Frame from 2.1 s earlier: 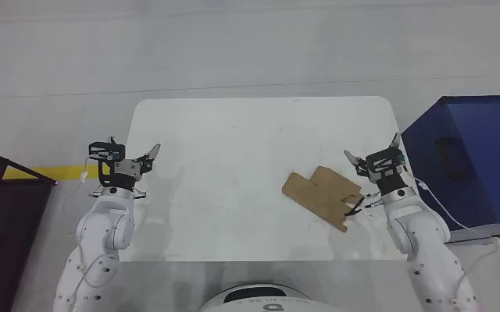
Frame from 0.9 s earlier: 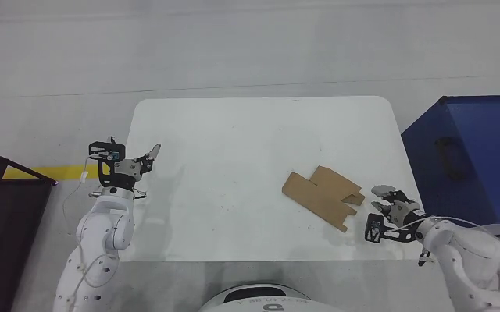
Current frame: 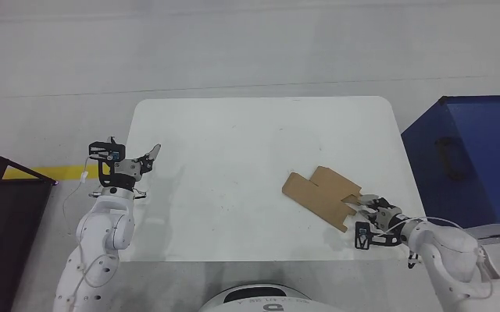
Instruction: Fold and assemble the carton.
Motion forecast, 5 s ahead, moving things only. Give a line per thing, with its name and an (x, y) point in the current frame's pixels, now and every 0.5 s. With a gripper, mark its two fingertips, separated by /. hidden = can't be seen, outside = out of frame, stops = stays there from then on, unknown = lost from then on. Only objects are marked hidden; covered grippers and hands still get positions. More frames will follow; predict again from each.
brown cardboard carton: (323, 196) (323, 196) (320, 188) (322, 174) (315, 144) (303, 129) (291, 134) (280, 139) (259, 133) (283, 134) (281, 131)
robot's left gripper: (110, 139)/(161, 146) (110, 139)/(161, 146) (110, 139)/(161, 146) (110, 139)/(161, 146) (195, 143)/(230, 178) (230, 143)/(260, 175) (250, 132)/(275, 160) (266, 140)/(266, 140) (251, 144)/(251, 144) (274, 147)/(274, 147) (272, 145)/(272, 145)
robot's right gripper: (360, 213)/(361, 194) (358, 209)/(359, 193) (351, 196)/(351, 195) (353, 163)/(353, 163) (359, 135)/(359, 134) (323, 123)/(324, 123) (319, 129)/(319, 129) (315, 138)/(318, 135) (379, 155)/(436, 132) (382, 167)/(454, 150) (384, 168)/(461, 153)

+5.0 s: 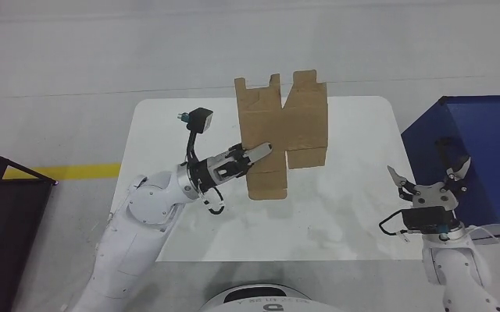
brown cardboard carton: (281, 131) (280, 139) (279, 147) (284, 143) (288, 142) (292, 152) (290, 152) (287, 149) (283, 147) (290, 142) (299, 135)
robot's left gripper: (272, 145)/(272, 145) (273, 148)/(273, 149) (273, 143)/(273, 144) (284, 152)/(284, 152) (288, 143)/(287, 143) (268, 147)/(268, 147) (266, 148)/(267, 149) (260, 150)/(260, 151) (277, 157)/(277, 157) (284, 159)/(284, 159) (256, 138)/(258, 149)
robot's right gripper: (384, 168)/(461, 153) (384, 168)/(461, 153) (384, 168)/(461, 153) (384, 168)/(461, 153) (384, 168)/(461, 153) (384, 168)/(461, 153) (383, 168)/(459, 152) (334, 180)/(359, 148) (316, 172)/(316, 153) (313, 162)/(311, 157) (325, 148)/(325, 147)

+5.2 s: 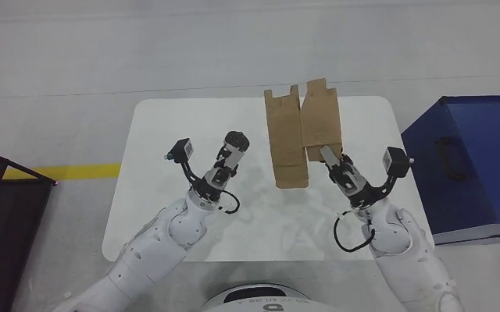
brown cardboard carton: (302, 133) (290, 140) (277, 147) (271, 153) (291, 159) (283, 165) (274, 171) (266, 176) (256, 178) (254, 176) (265, 169)
robot's left gripper: (241, 134)/(241, 152) (262, 140)/(263, 161) (267, 146)/(269, 173) (255, 144)/(254, 170) (214, 130)/(208, 161) (217, 126)/(221, 158) (228, 135)/(231, 180) (234, 130)/(244, 184) (230, 126)/(242, 180) (217, 118)/(230, 171) (200, 112)/(215, 159)
robot's right gripper: (321, 145)/(321, 145) (302, 154)/(302, 153) (288, 161)/(288, 161) (295, 157)/(296, 157) (313, 149)/(313, 149) (309, 147)/(309, 147) (293, 161)/(293, 161) (281, 166)/(281, 166) (272, 175)/(272, 175) (272, 178)/(272, 178) (278, 171)/(278, 170)

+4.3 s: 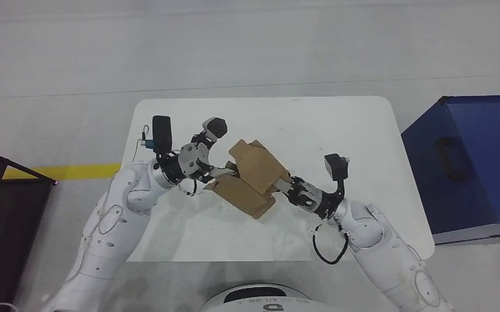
brown cardboard carton: (250, 179) (261, 172) (271, 165) (277, 158) (280, 158) (274, 147) (269, 136) (264, 125) (269, 137) (275, 150) (279, 161)
robot's left gripper: (223, 120)/(235, 173) (212, 116)/(225, 168) (198, 117)/(210, 168) (225, 139)/(237, 197) (233, 144)/(242, 186) (240, 158)/(240, 159) (213, 125)/(213, 125) (232, 135)/(232, 136) (243, 152)/(243, 153) (242, 154)/(242, 154) (243, 160)/(243, 161)
robot's right gripper: (270, 178)/(270, 177) (274, 176)/(274, 176) (289, 159)/(289, 159) (294, 153)/(294, 153) (297, 152)/(297, 152) (294, 155)/(294, 154) (331, 154)/(324, 134) (314, 171)/(304, 141) (300, 170)/(284, 147) (322, 161)/(298, 146) (312, 181)/(287, 163)

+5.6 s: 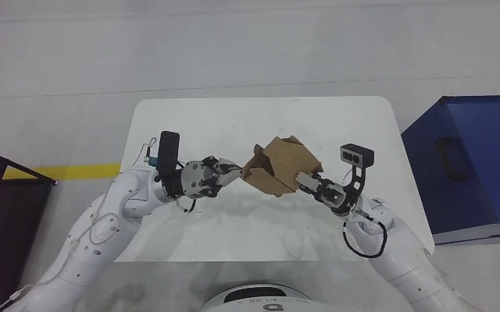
brown cardboard carton: (280, 166) (277, 167) (274, 166) (269, 172) (264, 178) (262, 183) (261, 187) (260, 192) (265, 195) (265, 194) (262, 191)
robot's left gripper: (244, 169)/(244, 169) (227, 141)/(234, 184) (229, 139)/(242, 191) (227, 133)/(242, 183) (231, 137)/(247, 188) (228, 134)/(245, 184) (192, 124)/(215, 170) (199, 98)/(235, 150) (228, 105)/(257, 163) (245, 110)/(270, 172) (213, 97)/(243, 156)
robot's right gripper: (300, 177)/(290, 171) (300, 169)/(299, 169) (288, 174)/(288, 174) (279, 192)/(279, 192) (273, 194)/(273, 194) (276, 193)/(276, 193) (291, 180)/(290, 180) (284, 187)/(283, 187) (285, 193)/(285, 193) (276, 192)/(275, 192) (278, 187)/(278, 187)

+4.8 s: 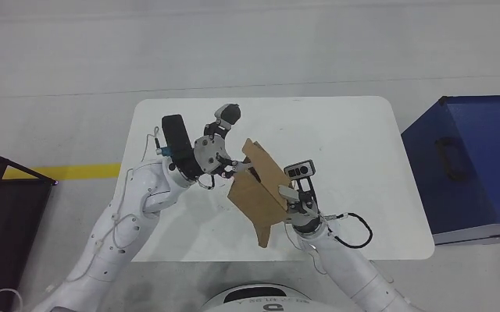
brown cardboard carton: (262, 190) (259, 194) (253, 199) (252, 198) (264, 190) (273, 185) (275, 187) (277, 189) (281, 188) (283, 186) (286, 193)
robot's left gripper: (235, 104)/(261, 166) (196, 105)/(228, 155) (214, 106)/(240, 158) (231, 117)/(250, 172) (222, 111)/(243, 167) (213, 94)/(236, 156) (246, 107)/(263, 169) (238, 101)/(257, 166) (258, 111)/(270, 175) (218, 96)/(241, 140) (214, 124)/(221, 129)
robot's right gripper: (279, 187)/(278, 187) (276, 189)/(276, 189) (271, 192)/(270, 193) (264, 192)/(264, 193) (280, 179)/(280, 180) (288, 177)/(287, 177) (290, 182)/(289, 182) (291, 181)/(291, 182) (299, 180)/(298, 180) (296, 184)/(295, 184) (293, 192)/(293, 192)

